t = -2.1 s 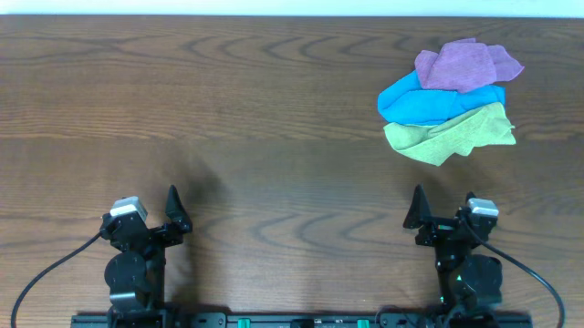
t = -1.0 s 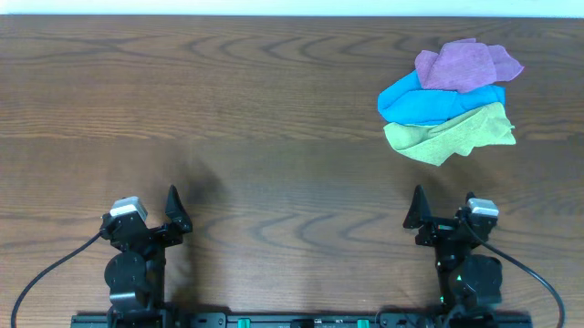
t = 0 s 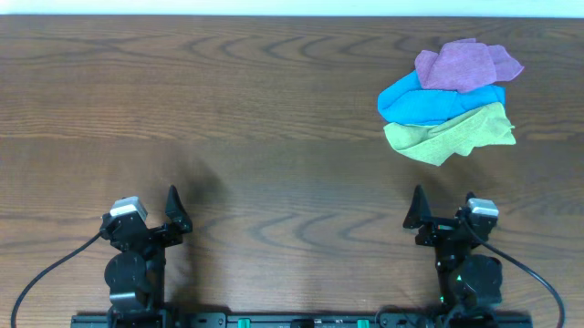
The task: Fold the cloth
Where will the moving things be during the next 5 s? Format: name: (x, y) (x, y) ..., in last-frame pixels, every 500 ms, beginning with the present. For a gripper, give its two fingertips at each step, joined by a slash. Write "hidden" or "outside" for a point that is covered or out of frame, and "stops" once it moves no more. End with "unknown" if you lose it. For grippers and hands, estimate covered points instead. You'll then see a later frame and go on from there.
green cloth: (450, 134) (450, 134) (450, 134) (450, 134) (450, 134) (435, 103) (340, 64) (251, 116) (250, 178) stops
robot's right gripper: (419, 187)/(466, 193) (435, 175)/(484, 184) (481, 125)/(529, 149) (433, 104)/(472, 119) (437, 120)/(472, 141) (449, 77)/(449, 77) (317, 16)/(317, 16) (346, 31)/(376, 41) (294, 127)/(318, 113) (280, 165)/(299, 141) (266, 192)/(278, 159)

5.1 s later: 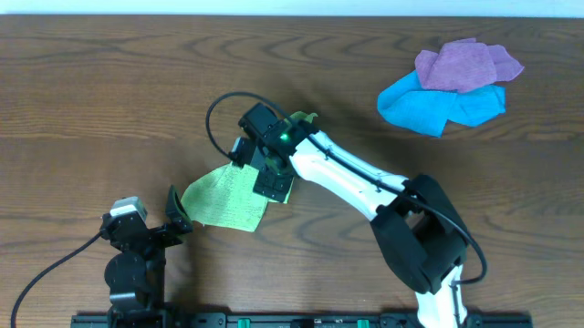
green cloth: (250, 178) (250, 178) (250, 178) (250, 178) (250, 170) (278, 112) (288, 72) (255, 102) (255, 102) (264, 108) (281, 118)
robot's right gripper: (267, 195)/(278, 162) (261, 218)/(269, 186) (250, 232)/(254, 206) (252, 228)/(256, 205) (258, 190)/(258, 190) (306, 36)/(306, 36) (211, 97)/(222, 85) (262, 85)/(272, 75) (273, 70)/(273, 70) (279, 85)/(279, 85) (311, 111)/(311, 111)

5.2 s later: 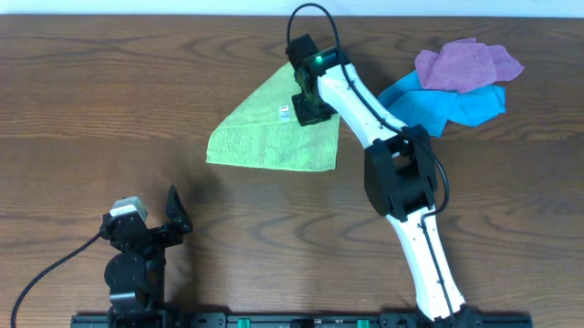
robot's left gripper: (129, 201)/(172, 189) (129, 201)/(172, 189) (129, 201)/(172, 189) (129, 201)/(172, 189) (129, 201)/(172, 189) (177, 199)/(207, 194) (191, 190)/(218, 186) (225, 117)/(268, 128) (259, 80)/(290, 102) (282, 95)/(302, 111) (283, 105)/(297, 117)
robot's right gripper: (318, 123)/(318, 123) (322, 116)/(322, 116) (354, 81)/(354, 81) (388, 166)/(400, 160) (360, 212)/(390, 193) (361, 221)/(388, 204) (359, 198)/(382, 182) (424, 212)/(459, 197) (435, 232)/(471, 221) stops

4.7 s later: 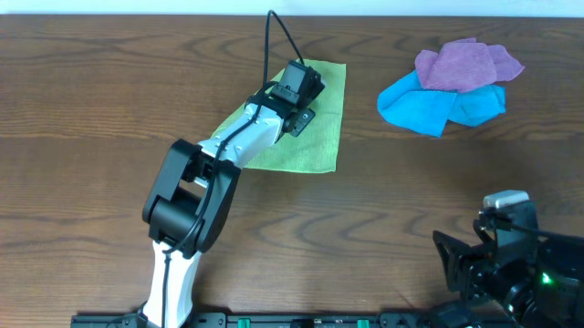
green cloth: (288, 123) (288, 123) (287, 122) (283, 120) (279, 117) (272, 110) stops
robot's left gripper: (281, 100)/(300, 116) (285, 107)/(297, 118) (286, 113)/(287, 114) (278, 101)/(279, 102) (267, 85)/(268, 85) (214, 50)/(225, 55) (176, 78)/(214, 90) (195, 89)/(234, 98) (171, 135)/(206, 129) (185, 142)/(215, 136) (196, 155)/(221, 146)
robot's right gripper: (435, 233)/(471, 223) (438, 232)/(475, 222) (440, 230)/(477, 222) (437, 228)/(472, 221) (439, 218)/(475, 212) (441, 209)/(477, 204) (416, 180)/(450, 176) (339, 142)/(377, 136) (326, 158)/(349, 159) (328, 156)/(348, 159) (327, 152)/(345, 154)

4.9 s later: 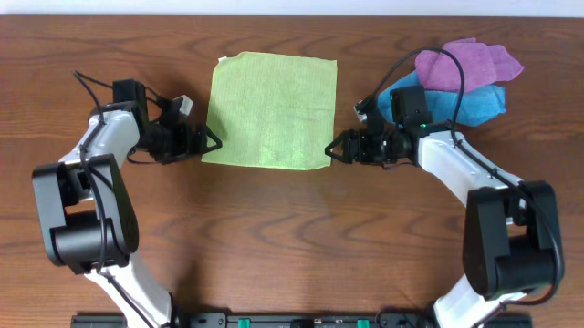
green cloth: (271, 111) (271, 111) (271, 111) (271, 111) (271, 111) (271, 111) (273, 112) (277, 107) (281, 99) (285, 94) (285, 94)
robot's left gripper: (195, 153)/(221, 145) (202, 157)/(223, 148) (205, 160)/(218, 153) (204, 156)/(213, 152) (208, 159)/(208, 159) (208, 160)/(208, 160) (211, 164)/(211, 164) (207, 152)/(207, 152) (205, 102)/(205, 102) (205, 70)/(206, 69) (231, 105)/(243, 97)
robot's right gripper: (327, 151)/(346, 153) (327, 153)/(343, 156) (326, 150)/(341, 153) (326, 150)/(340, 153) (320, 160)/(334, 164) (321, 162)/(332, 166) (325, 164)/(325, 164) (338, 152)/(338, 152) (341, 103)/(341, 103) (335, 71)/(335, 71) (335, 73)/(335, 73)

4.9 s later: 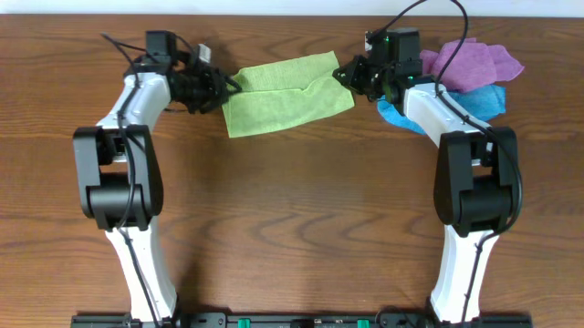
green cloth: (285, 94) (285, 94) (285, 94) (285, 94) (285, 92) (286, 88) (286, 86) (285, 82) (285, 86) stops
robot's left gripper: (229, 99)/(241, 90) (221, 95)/(237, 92) (230, 98)/(244, 97) (235, 98)/(240, 97) (235, 96)/(236, 96) (231, 65)/(231, 65) (225, 68)/(226, 68) (221, 61)/(222, 61) (221, 78)/(221, 78) (221, 92)/(222, 91) (221, 97)/(221, 97)
robot's right gripper: (335, 73)/(335, 73) (335, 73)/(335, 73) (334, 73)/(334, 73) (334, 73)/(334, 73) (334, 73)/(334, 73) (334, 63)/(334, 63) (335, 51)/(335, 51) (333, 43)/(333, 43) (336, 58)/(336, 58) (339, 77)/(339, 77) (342, 82)/(342, 82)

